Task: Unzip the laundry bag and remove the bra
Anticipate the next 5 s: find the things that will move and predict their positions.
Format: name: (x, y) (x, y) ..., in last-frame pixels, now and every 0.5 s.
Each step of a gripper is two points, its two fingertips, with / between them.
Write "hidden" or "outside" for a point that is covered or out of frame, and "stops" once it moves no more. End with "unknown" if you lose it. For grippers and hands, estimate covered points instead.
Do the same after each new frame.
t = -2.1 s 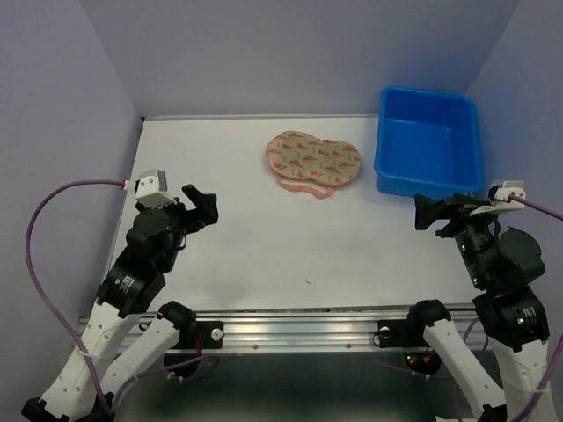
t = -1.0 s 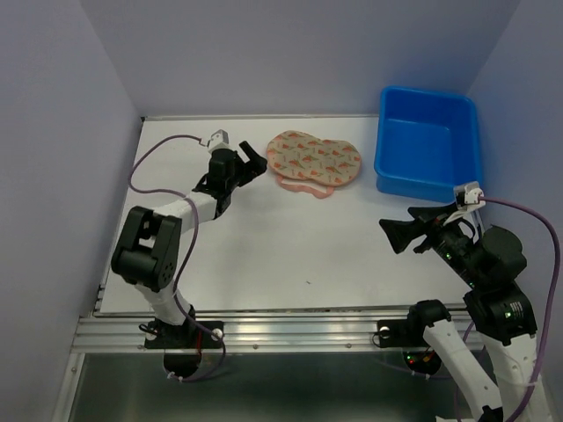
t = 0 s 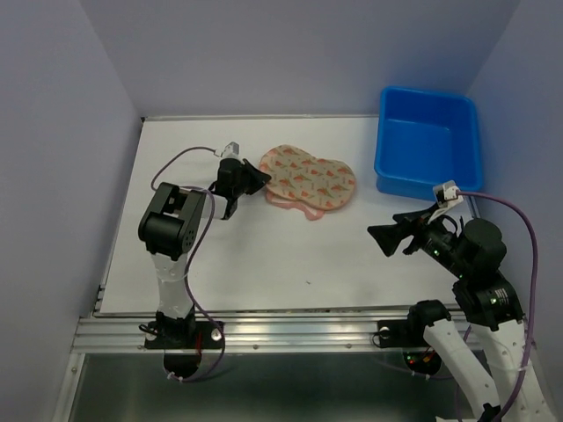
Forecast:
pink patterned laundry bag: (308, 180) (305, 230) (305, 250) (304, 251) (301, 249) (305, 252) (299, 249) (288, 243) (282, 242) (268, 242) (265, 247)
robot's left gripper: (270, 177)/(270, 177) (255, 248)/(271, 235) (240, 189)/(266, 183) (270, 242)/(290, 239) (272, 197)/(299, 195) (284, 231)/(311, 231) (286, 256)/(313, 258) (252, 233)/(281, 235) (251, 252)/(277, 248) (239, 219)/(265, 212) (231, 225)/(255, 214)
robot's right gripper: (368, 226)/(389, 215) (351, 226)/(369, 220) (340, 239)/(358, 239) (329, 263)/(346, 262) (282, 303)/(297, 295) (319, 244)/(341, 240) (338, 237)/(362, 235) (324, 231)/(346, 227) (294, 223)/(311, 217) (285, 261)/(300, 255) (297, 239)/(321, 232)

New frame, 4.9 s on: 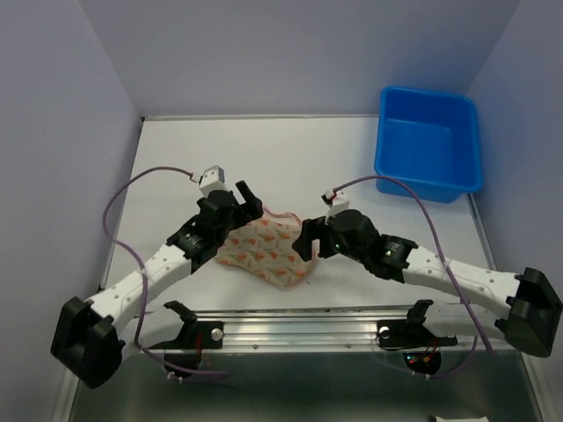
pink patterned laundry bag: (265, 248) (267, 244) (283, 235) (284, 234) (286, 234) (291, 231) (295, 225) stops
robot's left gripper: (235, 211)/(261, 202) (231, 259)/(252, 246) (251, 239)/(271, 225) (244, 254)/(262, 239) (264, 254)/(281, 242) (282, 244)/(282, 244) (288, 234)/(288, 234) (287, 235)/(287, 234) (290, 234)/(291, 233) (291, 233)/(291, 233) (281, 238)/(282, 237)
robot's right gripper: (293, 244)/(317, 236) (308, 256)/(332, 249) (311, 261)/(334, 254) (315, 264)/(338, 256) (314, 265)/(336, 258) (312, 274)/(331, 267) (307, 265)/(317, 262) (313, 262)/(318, 260) (308, 260)/(314, 258) (315, 256)/(315, 256) (329, 258)/(329, 258)

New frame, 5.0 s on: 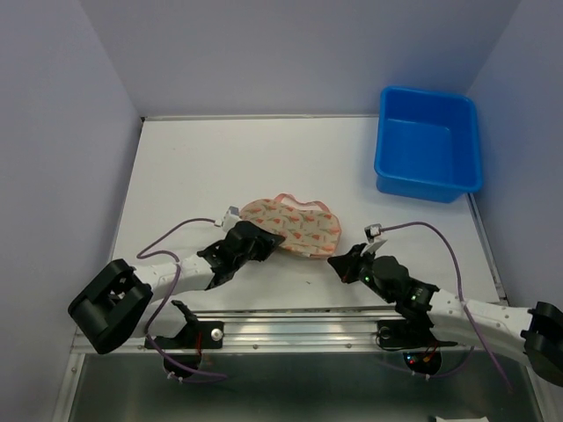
pink patterned laundry bag: (293, 226) (289, 220) (287, 217) (286, 215) (297, 217) (323, 226) (322, 228) (320, 228) (304, 234) (304, 230) (299, 227)
robot's left gripper: (281, 238)/(282, 237) (264, 223)/(273, 217) (254, 244)/(273, 231) (280, 256)/(281, 255) (266, 241)/(266, 241) (253, 229)/(272, 217) (270, 255)/(287, 244) (284, 244)/(284, 244) (255, 235)/(255, 235) (251, 220)/(271, 206) (273, 250)/(289, 240)
robot's right gripper: (329, 258)/(329, 258) (314, 268)/(314, 268) (297, 266)/(297, 266) (291, 263)/(291, 263) (315, 262)/(315, 262) (310, 270)/(310, 270) (289, 256)/(289, 256) (298, 258)/(298, 258) (320, 263)/(320, 263) (299, 262)/(299, 262) (286, 255)/(286, 255)

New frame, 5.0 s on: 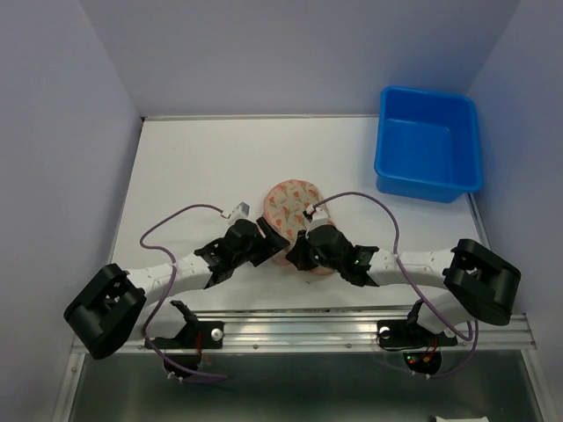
pink patterned laundry bag: (299, 227) (295, 219) (292, 215) (290, 214) (287, 212) (304, 219) (300, 222) (288, 222) (288, 223) stops
robot's left gripper: (275, 251)/(288, 242) (283, 237)/(283, 237) (264, 218)/(273, 212) (262, 248)/(281, 237) (272, 251)/(273, 250) (262, 240)/(262, 240) (256, 243)/(256, 243) (239, 247)/(261, 237) (249, 224)/(268, 219) (270, 246)/(285, 243) (218, 201)/(243, 191)
robot's right gripper: (286, 255)/(286, 255) (302, 262)/(302, 262) (308, 266)/(308, 266) (287, 259)/(287, 259) (278, 258)/(278, 258) (304, 265)/(304, 265) (311, 264)/(318, 263) (313, 246)/(330, 246) (303, 213)/(320, 214) (293, 206)/(309, 204) (280, 201)/(297, 194)

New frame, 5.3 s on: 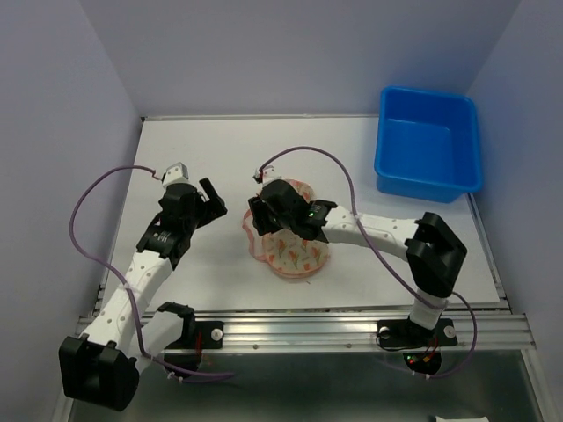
pink patterned laundry bag: (288, 229) (287, 229) (284, 229) (276, 229) (282, 228) (297, 226) (297, 226) (297, 226) (293, 225) stops
robot's left gripper: (196, 212)/(222, 201) (181, 211)/(209, 201) (182, 211)/(209, 202) (182, 212)/(209, 203) (182, 213)/(210, 203) (185, 214)/(212, 204) stops
robot's right gripper: (256, 221)/(269, 215) (256, 227)/(265, 224) (262, 226)/(262, 226) (267, 197)/(267, 197) (339, 189)/(339, 189) (336, 190)/(358, 188) (301, 229)/(317, 227) (289, 240)/(302, 238) (290, 233)/(290, 233) stops

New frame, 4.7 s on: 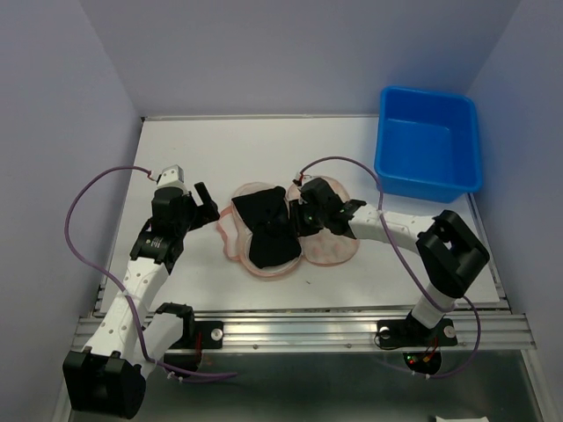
black bra: (269, 226) (269, 225) (274, 208) (356, 120) (396, 111) (403, 142) (408, 151) stops
robot's right gripper: (287, 233)/(292, 232) (289, 235)/(289, 235) (286, 200)/(286, 200) (361, 107)/(361, 107) (419, 97)/(419, 97) (413, 150)/(413, 150) (417, 169)/(421, 171) (425, 119)/(451, 129) (360, 197)/(383, 200) (346, 213)/(357, 214) (344, 213)/(350, 214)

